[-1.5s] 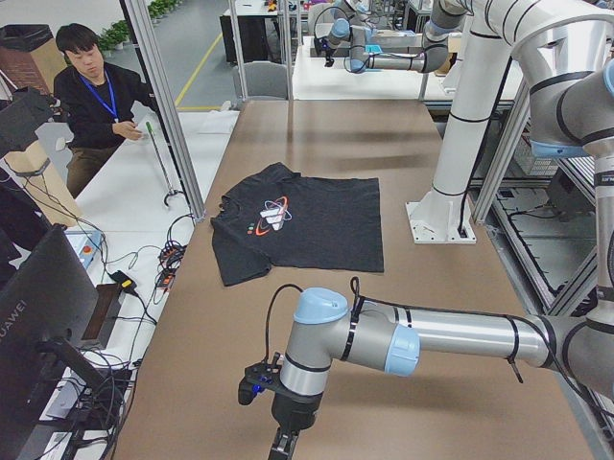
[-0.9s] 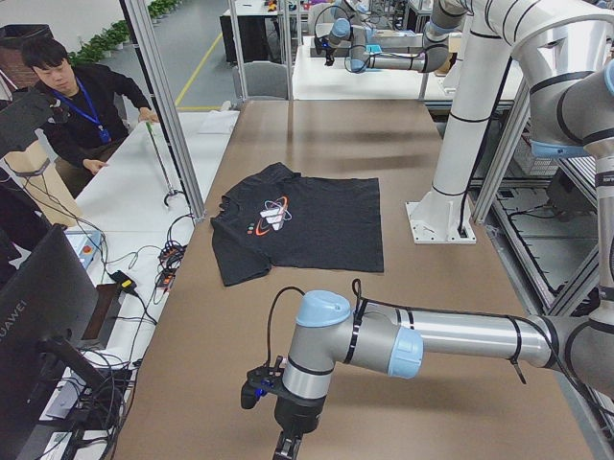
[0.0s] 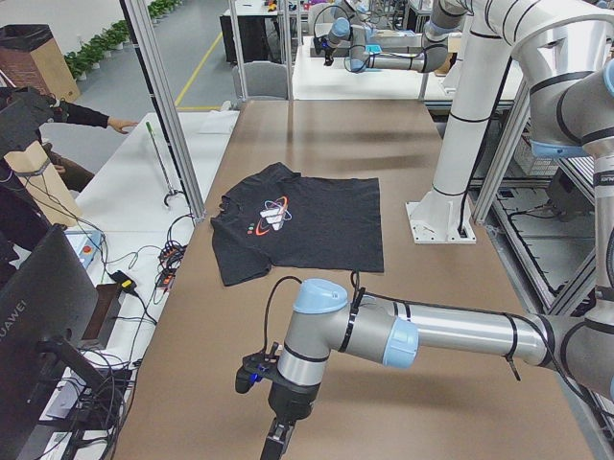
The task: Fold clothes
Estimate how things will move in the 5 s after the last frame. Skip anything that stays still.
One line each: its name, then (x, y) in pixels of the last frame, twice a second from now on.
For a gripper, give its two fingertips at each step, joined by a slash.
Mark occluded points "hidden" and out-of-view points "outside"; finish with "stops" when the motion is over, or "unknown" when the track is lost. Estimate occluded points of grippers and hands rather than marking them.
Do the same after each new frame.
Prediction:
left gripper: outside outside outside (211, 371)/(204, 360) (221, 324)/(214, 317) (223, 313)/(216, 307) (225, 302)/(219, 296) (227, 292)/(220, 287) (224, 287)/(220, 284) (221, 282)/(219, 280) (219, 275)/(216, 273)
right gripper: (325, 66)/(330, 64) (318, 72)/(323, 70) (311, 79)/(317, 76) (301, 98)/(307, 95) (288, 135)/(292, 131) (288, 140)/(292, 136) (289, 145)/(293, 141) stops

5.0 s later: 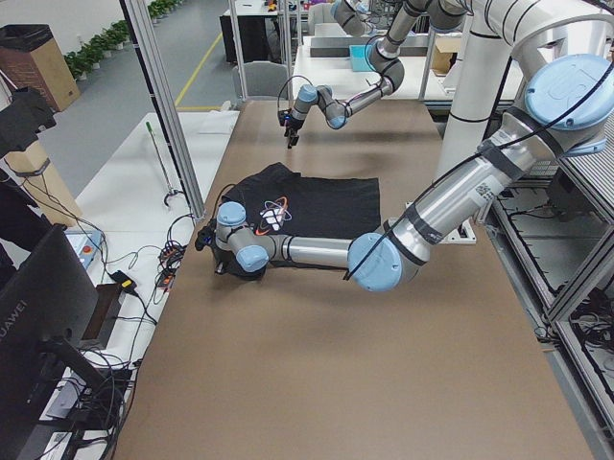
left gripper: (219, 274)/(216, 272) (237, 251)/(234, 249) (254, 227)/(252, 225) (267, 215)/(264, 212) (272, 217)/(269, 214) (273, 217)/(270, 214) (275, 218)/(271, 215) (276, 218)/(272, 216) (272, 219)/(268, 216) (267, 220)/(264, 217) (264, 221)/(261, 218)
right gripper: (289, 149)/(294, 145) (289, 149)/(294, 145) (289, 149)/(294, 145) (288, 149)/(293, 145) (288, 150)/(293, 145) (285, 155)/(289, 150) (281, 160)/(286, 156) (278, 166)/(282, 162) (274, 164)/(277, 161) (270, 162)/(273, 161) (267, 164)/(269, 163)

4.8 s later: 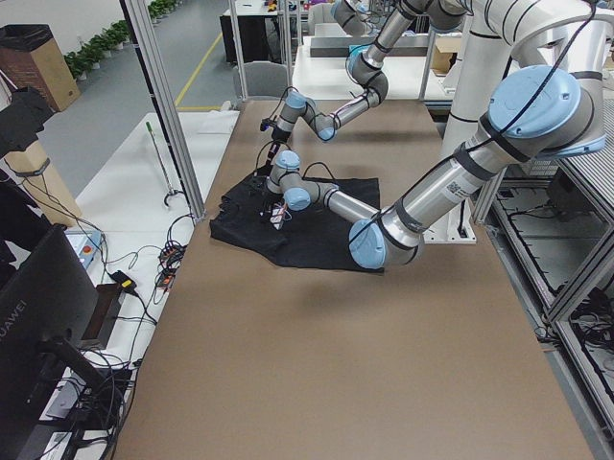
left gripper: (264, 220)/(261, 218) (264, 222)/(261, 218) (264, 224)/(261, 219) (265, 225)/(261, 220) (283, 229)/(279, 225) (302, 234)/(297, 229) (327, 241)/(322, 237) (365, 253)/(359, 249) (392, 267)/(384, 264) (397, 274)/(389, 272) (394, 275)/(387, 272)
right gripper: (268, 161)/(270, 160) (265, 169)/(268, 168) (263, 178)/(266, 176) (261, 186)/(265, 184) (281, 181)/(285, 177) (302, 174)/(306, 170) (322, 169)/(326, 166) (341, 169)/(345, 166) (353, 170)/(358, 167) stops

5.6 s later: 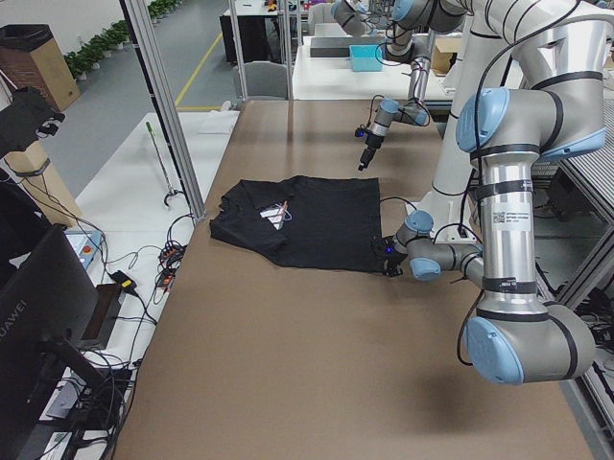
black printed T-shirt: (300, 221) (300, 221) (300, 221) (300, 221) (300, 221) (300, 221) (299, 219) (297, 216) (339, 220) (347, 225) (342, 227)
left gripper: (390, 276)/(385, 273) (388, 273)/(384, 271) (386, 271)/(383, 269) (385, 271)/(382, 269) (384, 269)/(381, 267) (383, 267)/(380, 265) (377, 253)/(374, 251) (368, 231)/(365, 228) (396, 196)/(394, 194) (384, 200)/(381, 198) (357, 216)/(354, 213)
right gripper: (359, 172)/(364, 169) (359, 172)/(364, 169) (364, 175)/(369, 173) (372, 180)/(376, 177) (372, 179)/(376, 177) (373, 179)/(376, 177) (372, 172)/(375, 171) (370, 160)/(373, 160) (404, 144)/(407, 143) (404, 138)/(407, 137) (381, 141)/(384, 140)

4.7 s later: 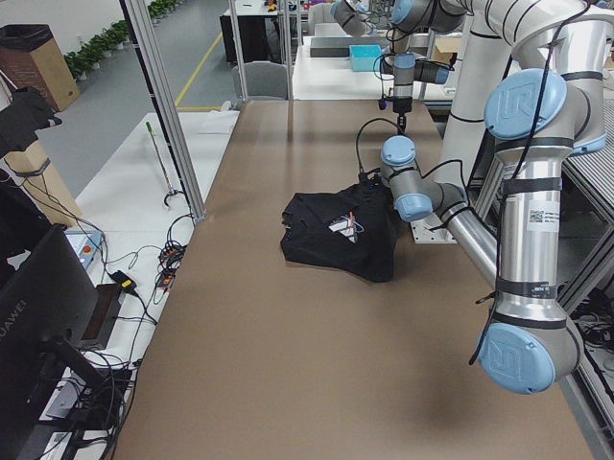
black printed T-shirt: (346, 226) (340, 227) (333, 228) (329, 230) (327, 231) (326, 233) (326, 233) (326, 233) (323, 233) (318, 234) (306, 229)
left gripper: (374, 206)/(371, 203) (347, 222)/(343, 219) (319, 238)/(315, 235) (310, 252)/(306, 248) (327, 262)/(323, 258) (344, 272)/(341, 267) (354, 282)/(351, 276) (362, 292)/(359, 285) (354, 291)/(351, 286) (339, 286)/(337, 283) (302, 266)/(299, 263)
right gripper: (400, 137)/(403, 136) (369, 143)/(372, 142) (338, 150)/(341, 149) (318, 155)/(321, 154) (315, 159)/(319, 157) (312, 163)/(316, 160) stops

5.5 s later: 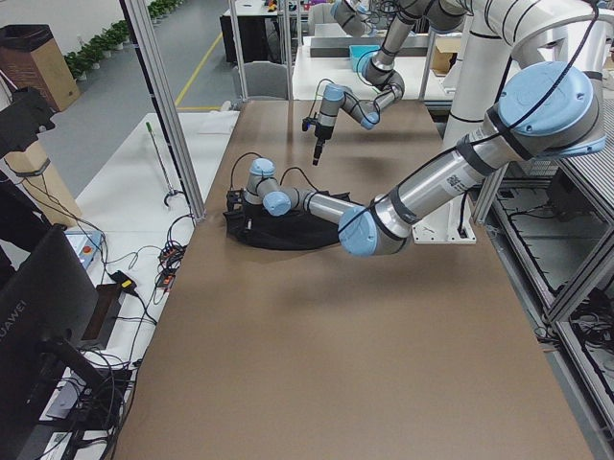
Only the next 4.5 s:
left gripper: (248, 234)/(246, 232) (235, 236)/(233, 233) (222, 238)/(220, 234) (224, 246)/(222, 241) (230, 251)/(228, 246) (234, 250)/(232, 244) (237, 250)/(235, 244) (239, 251)/(237, 245) (240, 254)/(238, 248) (240, 258)/(238, 252)
right gripper: (314, 166)/(318, 163) (310, 172)/(313, 169) (306, 178)/(309, 174) (296, 193)/(298, 189) (288, 205)/(291, 201) (286, 208)/(290, 205) (284, 206)/(287, 203) (280, 201)/(283, 198) (278, 203)/(281, 200) (275, 207)/(279, 204)

